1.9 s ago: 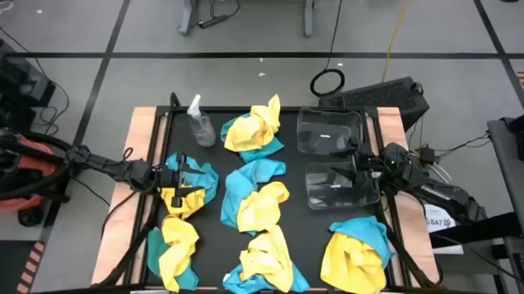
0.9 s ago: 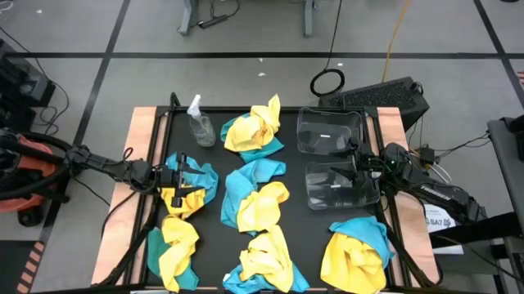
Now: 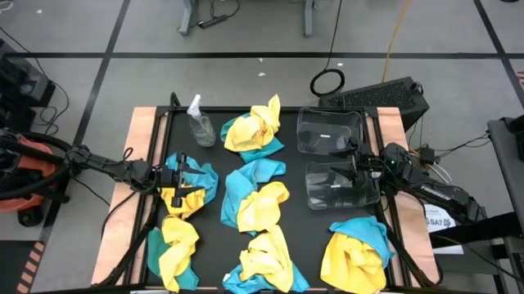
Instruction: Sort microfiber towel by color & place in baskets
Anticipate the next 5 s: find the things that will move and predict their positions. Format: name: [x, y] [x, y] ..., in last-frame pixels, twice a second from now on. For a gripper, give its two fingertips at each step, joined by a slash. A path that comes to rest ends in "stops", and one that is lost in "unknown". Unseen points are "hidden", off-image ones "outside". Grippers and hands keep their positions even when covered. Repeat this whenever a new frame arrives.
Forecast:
robot's right gripper: [330, 167]/[329, 154] [330, 167]/[329, 154] [330, 167]/[329, 154] [330, 167]/[329, 154] [330, 167]/[329, 154] [330, 167]/[329, 154] [330, 167]/[329, 154] [331, 167]/[329, 154] [337, 160]/[334, 147] [348, 154]/[344, 140] [345, 150]/[341, 134]

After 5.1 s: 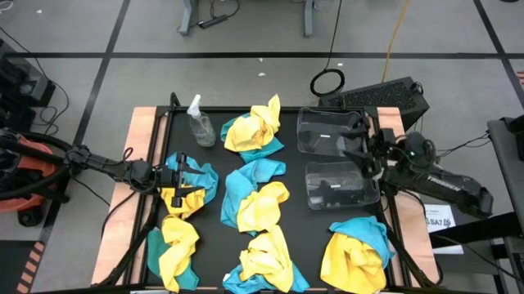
yellow microfiber towel: [245, 134] [245, 134] [245, 134] [245, 134] [245, 134] [257, 124] [277, 108] [296, 91] [334, 120] [319, 138] [319, 140]
robot's right gripper: [341, 149]/[338, 133] [283, 154]/[280, 138] [255, 150]/[255, 135] [253, 139]/[255, 125] [253, 135]/[255, 124] [253, 130]/[253, 130] [249, 106]/[249, 106] [306, 83]/[306, 83] [338, 101]/[338, 101] [326, 128]/[326, 128] [319, 139]/[319, 139]

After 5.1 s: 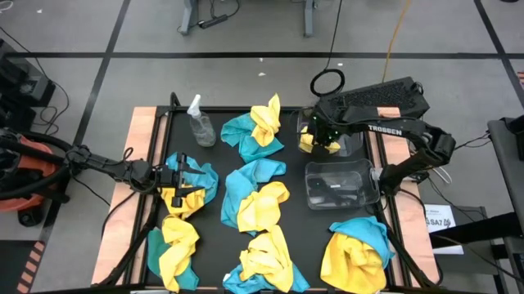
teal microfiber towel: [238, 194] [238, 194] [238, 194] [238, 194] [238, 194] [238, 194] [238, 194] [238, 194] [239, 195] [241, 195] [248, 177]
robot's left gripper: [206, 175]/[204, 188] [206, 175]/[204, 188] [206, 175]/[204, 188] [205, 174]/[204, 188] [204, 172]/[202, 185] [210, 168]/[210, 182] [225, 174]/[224, 187] [234, 183]/[232, 195] [241, 192]/[240, 197] [243, 188]/[243, 189] [247, 168]/[247, 168]
robot's right gripper: [318, 141]/[318, 141] [319, 144]/[321, 140] [314, 133]/[318, 122] [315, 126]/[319, 113] [315, 149]/[314, 134] [307, 167]/[304, 152] [306, 176]/[303, 161] [308, 182]/[304, 167] [307, 183]/[304, 168] [306, 186]/[302, 170] [288, 183]/[285, 167]

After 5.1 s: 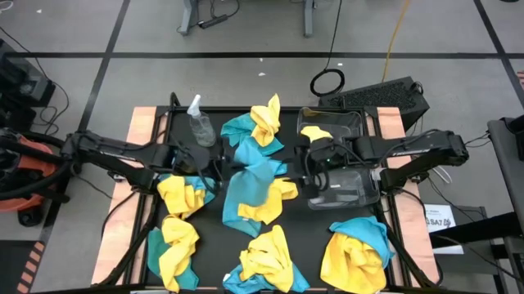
teal microfiber towel: [250, 174] [253, 172] [256, 170] [261, 169] [296, 166] [326, 173] [341, 189] stops
robot's left gripper: [248, 166]/[248, 166] [253, 166]/[253, 166] [261, 172]/[261, 172] [264, 170]/[263, 173] [263, 162]/[260, 182] [254, 170]/[249, 190] [250, 175]/[247, 194] [252, 179]/[249, 197] [255, 184]/[251, 202] [261, 188]/[257, 204] [260, 196]/[259, 198]
robot's right gripper: [283, 179]/[281, 163] [271, 179]/[271, 163] [261, 178]/[261, 162] [261, 167]/[261, 166] [297, 159]/[297, 159] [338, 166]/[338, 166] [340, 190]/[340, 190] [336, 193]/[336, 191] [333, 199]/[336, 190] [330, 198]/[334, 183] [322, 187]/[324, 170]

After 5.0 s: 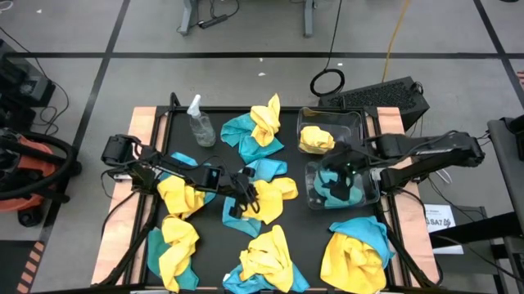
yellow microfiber towel: [267, 200] [267, 193] [267, 187] [266, 182] [265, 181] [264, 179] [267, 170] [270, 160] [279, 151] [296, 143] [314, 134]
robot's left gripper: [260, 196]/[259, 198] [265, 192]/[265, 192] [263, 179]/[263, 179] [262, 174]/[262, 174] [264, 172]/[264, 172] [264, 181]/[264, 181] [264, 181]/[264, 182] [260, 161]/[260, 174] [240, 152]/[240, 170] [230, 157]/[229, 174] [229, 159]/[229, 176]
robot's right gripper: [322, 187]/[324, 170] [315, 186]/[316, 168] [306, 191]/[305, 172] [289, 188]/[289, 168] [275, 196]/[273, 176] [264, 193]/[262, 173] [260, 183]/[259, 179] [265, 170]/[265, 170] [295, 134]/[295, 134] [321, 114]/[321, 114] [329, 118]/[329, 118]

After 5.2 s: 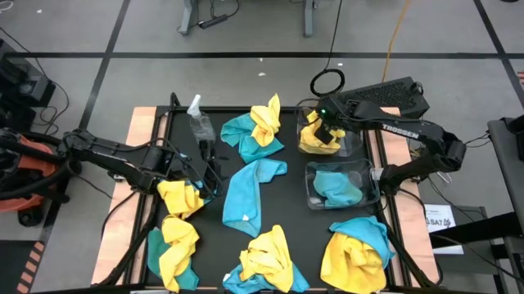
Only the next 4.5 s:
robot's left gripper: [229, 159]/[229, 176] [226, 159]/[226, 176] [224, 160]/[224, 176] [223, 160]/[222, 176] [224, 160]/[224, 176] [225, 159]/[225, 176] [225, 162]/[225, 179] [226, 162]/[225, 179] [230, 162]/[229, 179] [242, 168]/[241, 185]
robot's right gripper: [329, 118]/[329, 118] [325, 130]/[325, 130] [322, 140]/[322, 139] [321, 135]/[324, 131] [322, 135]/[328, 127] [317, 153]/[320, 143] [309, 179]/[308, 167] [314, 215]/[310, 203] [329, 246]/[325, 233] [343, 262]/[340, 249]

